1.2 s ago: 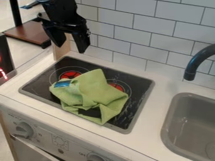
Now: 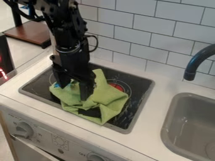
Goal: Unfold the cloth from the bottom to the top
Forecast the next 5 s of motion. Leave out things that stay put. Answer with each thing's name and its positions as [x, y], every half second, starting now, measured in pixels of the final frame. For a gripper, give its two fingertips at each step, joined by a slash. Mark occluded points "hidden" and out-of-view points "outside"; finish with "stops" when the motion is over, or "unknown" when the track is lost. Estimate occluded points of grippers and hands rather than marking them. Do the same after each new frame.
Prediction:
green cloth: [89, 96] [89, 96] [89, 95] [90, 90] [95, 87] [101, 86] [103, 86] [105, 86] [104, 87] stops
black robot gripper: [62, 88]/[84, 100] [69, 93]/[81, 100] [72, 78]/[77, 80] [78, 58]/[81, 59] [107, 57]/[110, 58] [135, 61]/[138, 61] [140, 64]/[143, 65] [144, 67]/[147, 68] [139, 64]/[151, 69] [137, 58]/[157, 63] [125, 38]/[146, 43]

